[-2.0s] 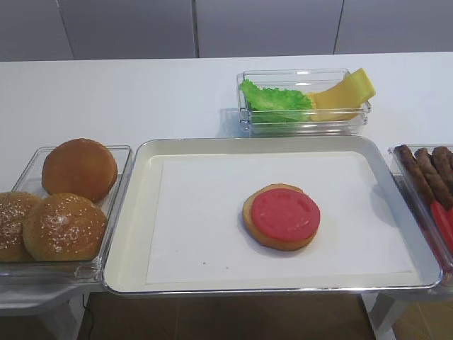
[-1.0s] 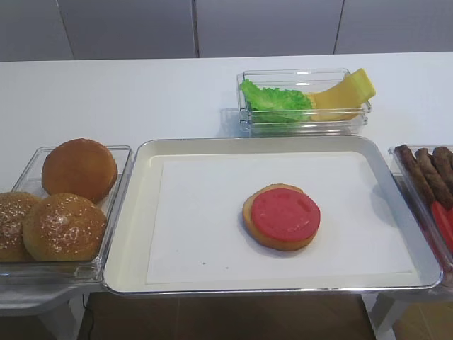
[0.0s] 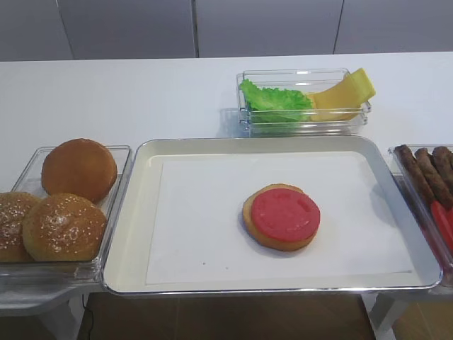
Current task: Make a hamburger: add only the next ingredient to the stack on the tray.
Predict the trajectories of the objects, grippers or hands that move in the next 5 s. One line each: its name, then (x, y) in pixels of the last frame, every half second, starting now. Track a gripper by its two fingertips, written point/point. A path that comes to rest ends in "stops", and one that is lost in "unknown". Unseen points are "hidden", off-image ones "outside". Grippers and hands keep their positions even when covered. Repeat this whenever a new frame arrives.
brown meat patty: (415, 175) (415, 175) (415, 175) (415, 175) (415, 175) (418, 176) (424, 161) (430, 137) (373, 149) (324, 171) (310, 178)
black robot gripper: outside outside outside (396, 153)/(439, 142) (397, 170)/(429, 160) (405, 173)/(425, 166) (418, 154)/(433, 149) (433, 125)/(448, 121) (375, 137)/(391, 131) (321, 163)/(337, 157) (304, 172)/(319, 166)

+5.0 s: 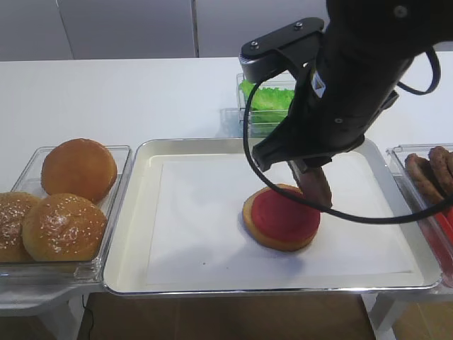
brown meat patty: (310, 178) (309, 181) (308, 188) (292, 204) (280, 215) stops
black robot gripper: (304, 172)/(319, 166) (300, 176)/(318, 168) (296, 184)/(328, 168) (285, 190)/(333, 167) (285, 191)/(335, 168) (323, 178)/(361, 159) (415, 146)/(427, 131) outside outside outside outside

